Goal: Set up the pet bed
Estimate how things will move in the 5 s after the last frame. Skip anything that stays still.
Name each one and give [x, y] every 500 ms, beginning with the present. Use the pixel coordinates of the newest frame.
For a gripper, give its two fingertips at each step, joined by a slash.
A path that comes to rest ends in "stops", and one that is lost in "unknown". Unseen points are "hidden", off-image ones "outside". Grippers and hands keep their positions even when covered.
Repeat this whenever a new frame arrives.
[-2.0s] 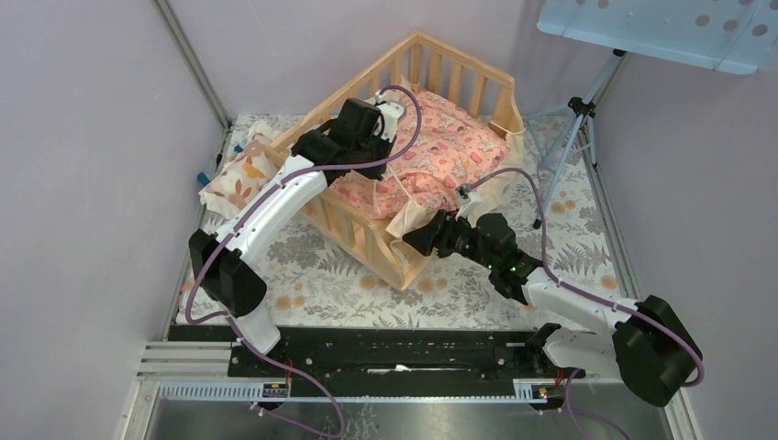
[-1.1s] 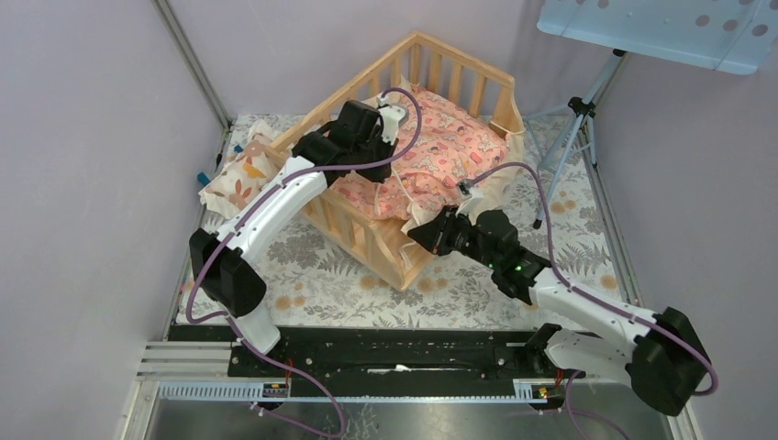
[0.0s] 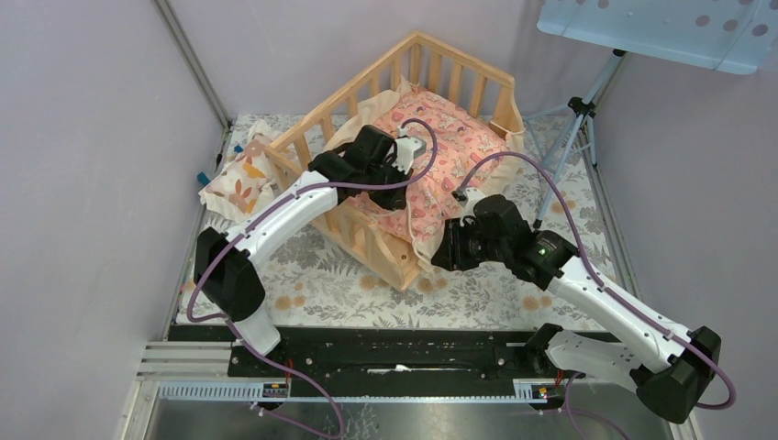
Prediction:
robot's right gripper: [432, 260]/[440, 258] [425, 245]/[440, 234] [397, 228]/[412, 205] [399, 210]/[399, 210] [414, 196]/[414, 196] [419, 198]/[419, 198] [419, 199]/[419, 199] [420, 200]/[420, 200] [414, 214]/[426, 199] [402, 216]/[411, 197] [393, 207]/[399, 193]

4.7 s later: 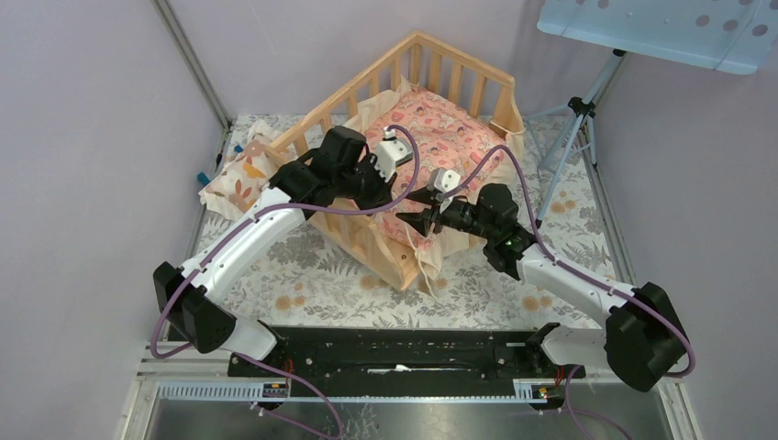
robot's left gripper: [391, 201]/[392, 201] [391, 201]/[392, 201] [382, 191]/[390, 202] [345, 159]/[375, 180] [317, 212]/[337, 226] [329, 233]/[349, 246] [339, 237]/[356, 248] [344, 242]/[361, 254] [345, 240]/[363, 252] [353, 242]/[362, 248] [358, 250]/[359, 250]
robot's right gripper: [396, 213]/[404, 195] [391, 201]/[395, 191] [391, 198]/[391, 198] [394, 201]/[394, 201] [386, 217]/[386, 217] [375, 217]/[375, 217] [374, 226]/[374, 226] [367, 232]/[367, 232] [360, 238]/[360, 238] [360, 239]/[360, 239] [364, 235]/[357, 227]

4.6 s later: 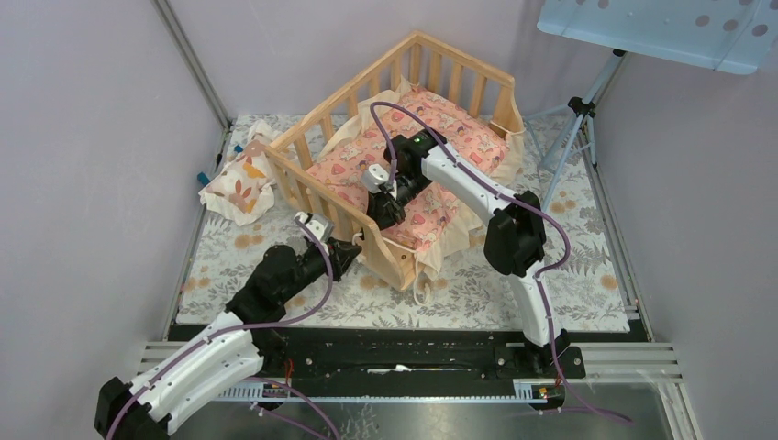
wooden slatted pet bed frame: [396, 160] [396, 160] [396, 160] [396, 160] [395, 161] [394, 162] [394, 162] [394, 162] [389, 167] [383, 172] [382, 173]
pink patterned mattress with cream ruffle and ties: [415, 168] [415, 168] [415, 168] [415, 168] [413, 169] [412, 169] [412, 169] [412, 169] [407, 175] [401, 179] [400, 181]
robot's left gripper: [358, 245]/[361, 247] [358, 250]/[358, 250] [359, 251]/[359, 251] [359, 253]/[359, 253] [355, 257]/[355, 258] [352, 258]/[352, 258] [352, 259]/[352, 259] [352, 261]/[353, 261] [358, 266]/[359, 266] [355, 270]/[355, 271] [356, 275]/[356, 275]
robot's right gripper: [360, 239]/[360, 239] [367, 234]/[357, 223] [399, 219]/[400, 191] [408, 205]/[429, 191] [370, 221]/[396, 204] [374, 223]/[400, 202] [352, 234]/[372, 214] [354, 232]/[359, 226] [360, 248]/[363, 239] [350, 258]/[352, 247] [351, 263]/[352, 250]

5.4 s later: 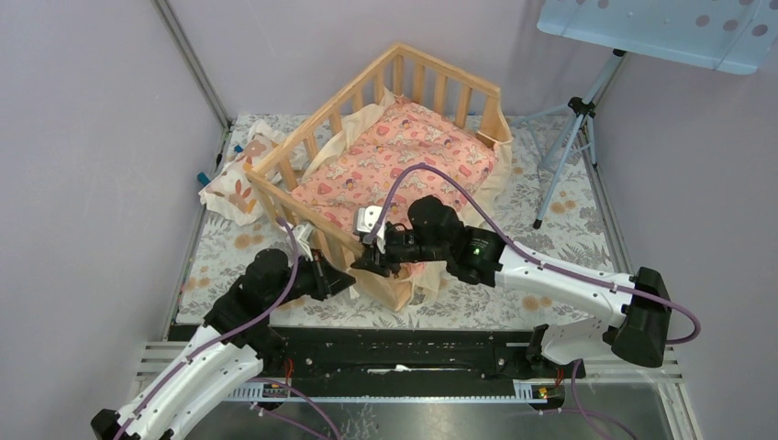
wooden slatted pet bed frame: [382, 175] [389, 180] [397, 180] [396, 178] [390, 171] [388, 168] [381, 173] [377, 169] [381, 154] stops
pink patterned mattress with cream ruffle and ties: [400, 182] [408, 186] [415, 186] [414, 184] [409, 178] [406, 175] [399, 177] [396, 172] [401, 159] stops
robot's left gripper: [355, 279]/[355, 279] [354, 286]/[355, 286] [360, 280]/[360, 280] [357, 271]/[358, 271] [352, 265]/[352, 265] [346, 263]/[346, 264] [351, 268]/[351, 268] [364, 265]/[364, 266] [376, 251]/[376, 251] [382, 254]/[382, 254] [389, 269]/[389, 269]
robot's right gripper: [349, 268]/[350, 254] [352, 274]/[355, 259] [365, 268]/[374, 250] [334, 259]/[351, 233] [336, 230]/[341, 225] [333, 232]/[338, 224] [338, 248]/[342, 240] [359, 246]/[362, 237] [377, 217]/[380, 210] [410, 222]/[428, 195] [460, 255]/[481, 249]

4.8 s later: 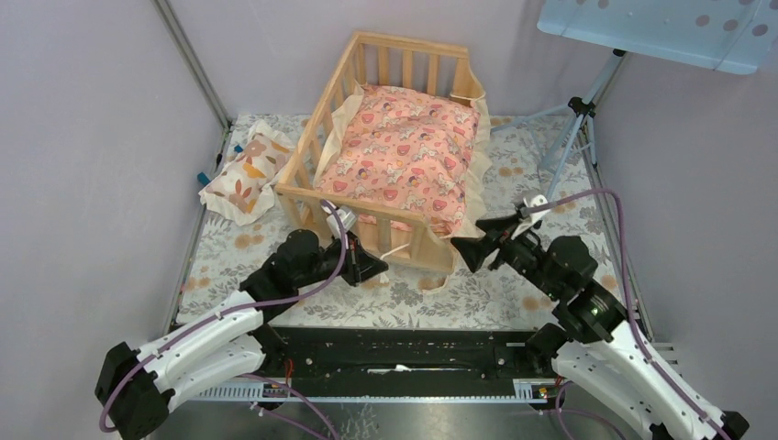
robot's left gripper: [387, 265]/[388, 265] [388, 270]/[388, 270] [388, 269]/[388, 269] [389, 269]/[389, 269] [389, 269]/[390, 269] [386, 271]/[386, 271] [372, 283]/[372, 283] [376, 286]/[376, 286] [390, 287]/[391, 287] [399, 291]/[399, 291] [414, 303]/[414, 304]
robot's right gripper: [451, 237]/[474, 221] [466, 272]/[483, 275] [452, 274]/[466, 278] [449, 266]/[462, 269] [446, 265]/[450, 266] [459, 263]/[459, 263] [452, 289]/[452, 289] [446, 303]/[446, 303] [446, 290]/[448, 291] [456, 279]/[469, 280] [465, 270]/[481, 269]

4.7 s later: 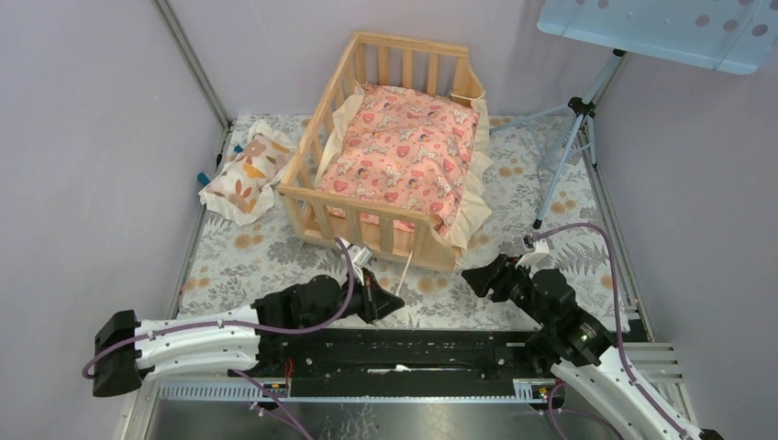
robot's left gripper: [403, 301]/[403, 301] [420, 296]/[420, 297] [423, 290]/[423, 290] [422, 289]/[423, 289] [422, 289]/[423, 289] [422, 288]/[422, 288] [419, 286]/[419, 287] [413, 286]/[413, 286] [413, 292]/[413, 292] [419, 293]/[419, 294] [432, 298]/[432, 299]
robot's right gripper: [463, 271]/[476, 271] [470, 271]/[482, 272] [460, 280]/[475, 282] [452, 275]/[465, 271] [449, 282]/[462, 278] [443, 275]/[456, 270] [447, 273]/[447, 273] [455, 267]/[455, 267] [447, 255]/[447, 255] [441, 245]/[441, 245] [444, 241]/[444, 241]

